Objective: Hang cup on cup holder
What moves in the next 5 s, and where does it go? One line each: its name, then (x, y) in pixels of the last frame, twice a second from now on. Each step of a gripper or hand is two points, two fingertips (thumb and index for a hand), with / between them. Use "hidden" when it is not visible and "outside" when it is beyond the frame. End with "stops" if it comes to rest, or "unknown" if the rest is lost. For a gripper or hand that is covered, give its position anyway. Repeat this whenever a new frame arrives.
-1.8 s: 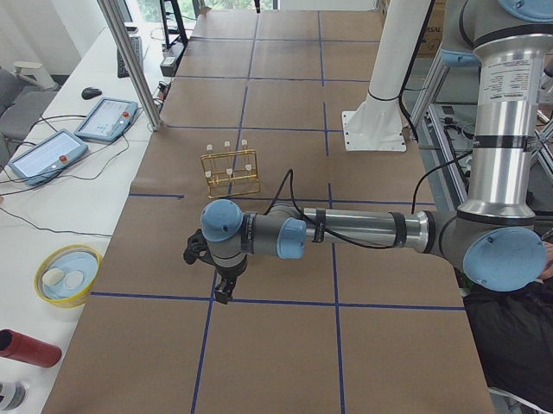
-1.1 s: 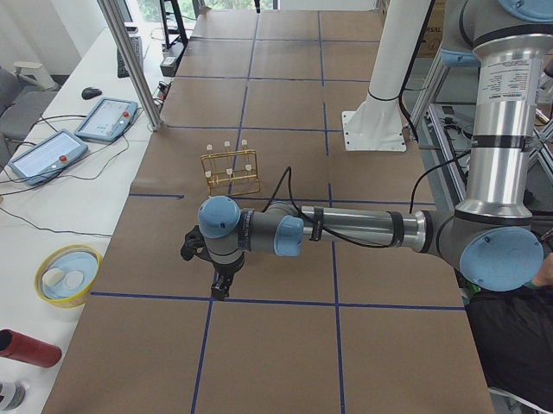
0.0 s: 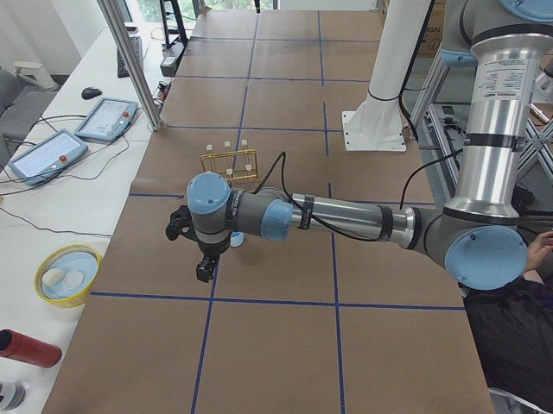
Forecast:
robot's left gripper: (210, 277)/(224, 249) (200, 267)/(216, 240) (195, 258)/(210, 231) (189, 246)/(204, 220) (195, 227)/(206, 203) (202, 209)/(211, 187) (218, 209)/(225, 187) (225, 221)/(230, 197) (228, 229)/(232, 205) (235, 232)/(239, 210) (239, 240)/(241, 218)

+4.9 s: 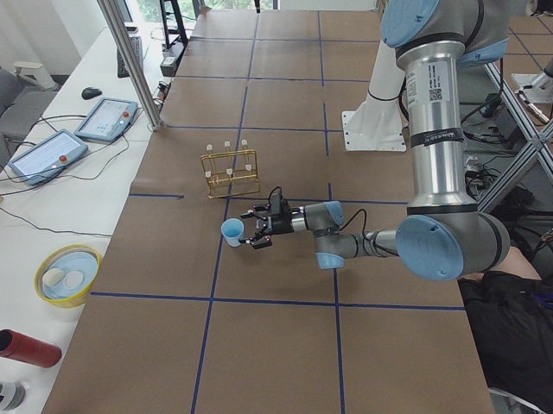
seated person's hand: outside outside (465, 272)/(457, 277) (466, 270)/(457, 276) (466, 268)/(457, 275) (468, 266)/(458, 271) (469, 263)/(458, 266) (469, 263)/(459, 265) (470, 264)/(459, 266) stops
robot's left gripper: (238, 240)/(240, 218) (243, 238)/(245, 216) (244, 239)/(246, 218) (245, 238)/(248, 218) (241, 241)/(244, 221) (234, 243)/(236, 222) (228, 244)/(230, 223) stops

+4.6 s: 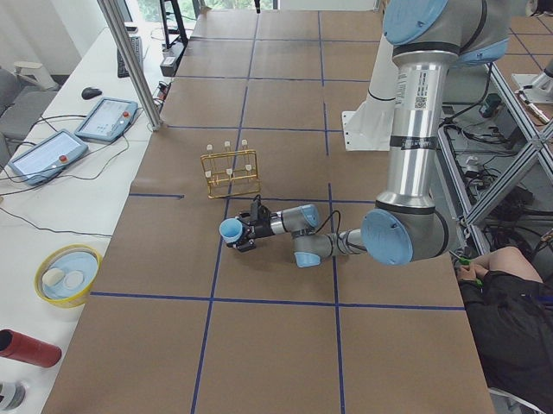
light blue cup: (231, 231) (233, 228) (235, 226) (237, 223) (240, 207) (238, 193) (238, 181) (241, 172) (243, 163) (246, 157) (248, 157)
seated person's hand: (471, 265)/(460, 268) (471, 266)/(459, 270) (470, 267)/(459, 271) (470, 268)/(459, 272) outside outside outside outside outside outside (490, 254)/(491, 243)
robot's left gripper: (227, 245)/(229, 224) (225, 246)/(226, 225) (224, 240)/(225, 224) (231, 234)/(233, 219) (232, 215)/(239, 203) (229, 195)/(237, 188) (221, 181)/(230, 185) (215, 167)/(221, 181) (227, 154)/(229, 174) (238, 144)/(238, 166) (239, 145)/(239, 166)

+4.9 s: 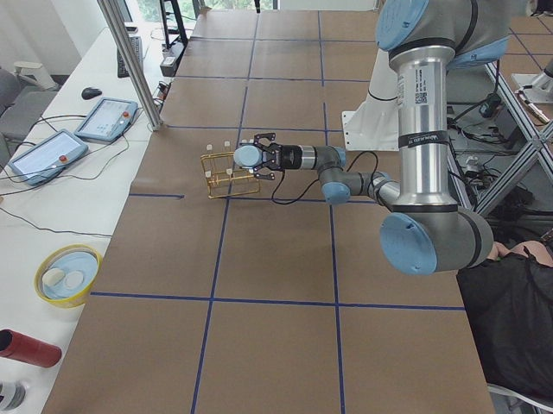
light blue cup: (248, 156) (249, 160) (249, 165) (250, 168) (249, 167) (249, 167) (248, 166) (246, 165) (246, 165) stops
seated person's hand: (491, 256)/(492, 245) (487, 243)/(484, 234) (483, 230)/(477, 223) (481, 220)/(471, 214) (481, 221)/(471, 218) stops
robot's left gripper: (239, 146)/(239, 167) (241, 145)/(241, 165) (240, 155)/(241, 174) (241, 161)/(242, 180) (240, 162)/(243, 180) (239, 162)/(243, 180) (238, 160)/(241, 177) (236, 159)/(239, 176) (236, 160)/(239, 177) (236, 159)/(239, 177) (238, 156)/(241, 179)

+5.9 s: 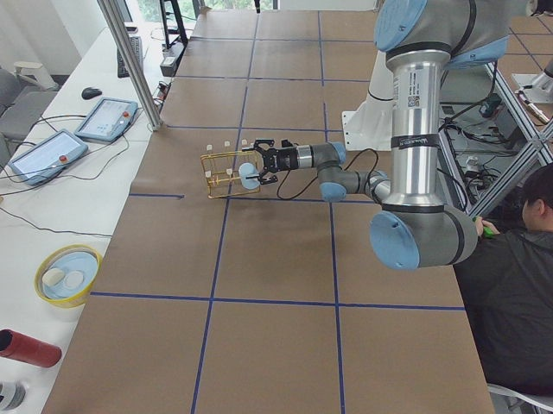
seated person's hand: (484, 224)/(476, 219) (489, 228)/(482, 221) (494, 232)/(488, 223) outside outside outside outside outside outside outside outside
robot's left gripper: (241, 152)/(245, 177) (243, 160)/(248, 172) (246, 162)/(252, 157) (240, 159)/(249, 145) (232, 168)/(245, 153) (231, 196)/(244, 179) (228, 231)/(237, 209) (221, 258)/(229, 233) (211, 293)/(224, 265) (220, 300)/(234, 271) (222, 290)/(232, 260)

